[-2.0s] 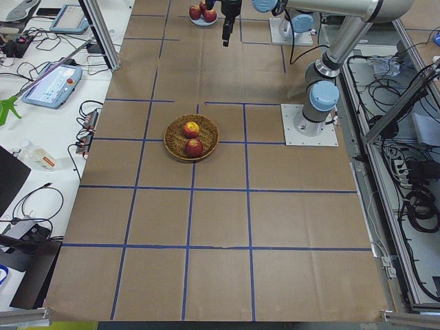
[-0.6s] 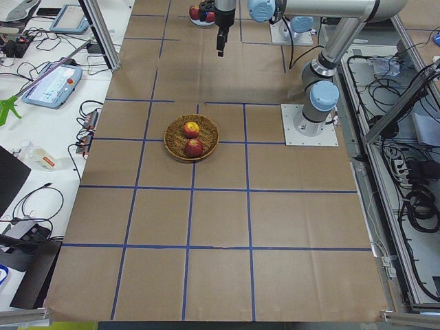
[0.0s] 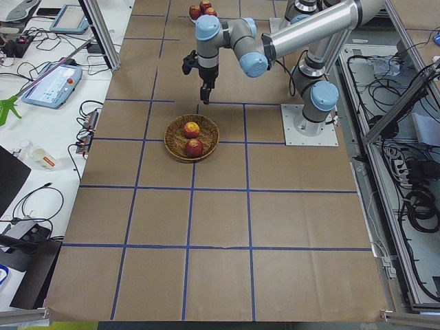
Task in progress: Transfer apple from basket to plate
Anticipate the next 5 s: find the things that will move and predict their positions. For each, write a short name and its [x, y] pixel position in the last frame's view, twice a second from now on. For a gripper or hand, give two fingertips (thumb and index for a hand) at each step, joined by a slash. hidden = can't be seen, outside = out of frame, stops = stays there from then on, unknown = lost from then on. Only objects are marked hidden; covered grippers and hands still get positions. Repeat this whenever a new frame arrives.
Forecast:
red-yellow apple: [191, 130] [191, 130] [191, 130] [191, 130] [191, 128] [191, 117] [193, 85] [195, 62] [198, 62] stops
robot's left gripper: [206, 104]/[212, 89] [195, 123]/[201, 109] [187, 133]/[193, 118] [190, 136]/[196, 122] [190, 137]/[195, 124] [188, 126]/[191, 117] [193, 87]/[194, 80] [195, 68]/[196, 61] [198, 68]/[200, 62] [199, 70]/[200, 63] [200, 70]/[202, 60]

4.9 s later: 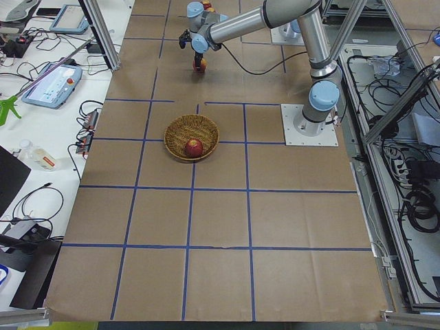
robot's left gripper: [199, 70]/[201, 62] [200, 63]/[202, 53] [200, 54]/[202, 44] [200, 48]/[202, 36] [214, 42]/[216, 30] [221, 43]/[223, 31] [223, 42]/[224, 29] [223, 45]/[224, 32] stops
robot's right gripper: outside outside outside outside outside outside [206, 17]/[206, 7] [198, 43]/[200, 34] [196, 63]/[197, 53] [197, 70]/[198, 60] [199, 71]/[200, 62]

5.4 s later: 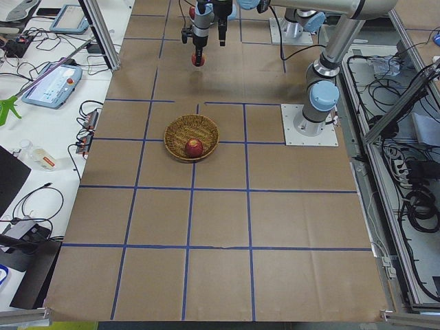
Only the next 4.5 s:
red-yellow apple: [198, 60] [202, 41] [207, 21] [209, 12] stops
clear plastic bottle: [38, 156] [38, 156] [38, 156] [38, 156] [38, 155] [30, 149] [24, 144] hidden hidden hidden
human hand: outside outside outside outside [15, 146]/[34, 156] [10, 140]/[30, 144] [7, 134]/[26, 133] outside outside outside
robot's right gripper: [198, 66]/[199, 60] [196, 36]/[197, 29] [198, 1]/outside outside outside [206, 5]/[203, 0] [207, 6]/outside outside outside outside

